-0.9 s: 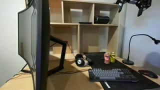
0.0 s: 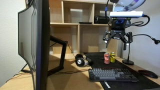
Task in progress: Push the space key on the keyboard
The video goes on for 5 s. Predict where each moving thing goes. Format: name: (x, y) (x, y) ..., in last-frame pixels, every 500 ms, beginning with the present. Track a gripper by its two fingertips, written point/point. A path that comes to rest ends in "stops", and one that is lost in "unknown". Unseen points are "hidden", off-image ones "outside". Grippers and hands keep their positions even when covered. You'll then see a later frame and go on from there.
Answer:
black robot gripper: (106, 47)/(125, 50) (107, 58)/(126, 60) (108, 71)/(125, 75) (107, 76)/(121, 80) (104, 77)/(118, 82) (105, 77)/(118, 82) (105, 77)/(118, 82) (106, 78)/(119, 83) (108, 80)/(121, 85) (109, 82)/(123, 87) (107, 79)/(119, 84)

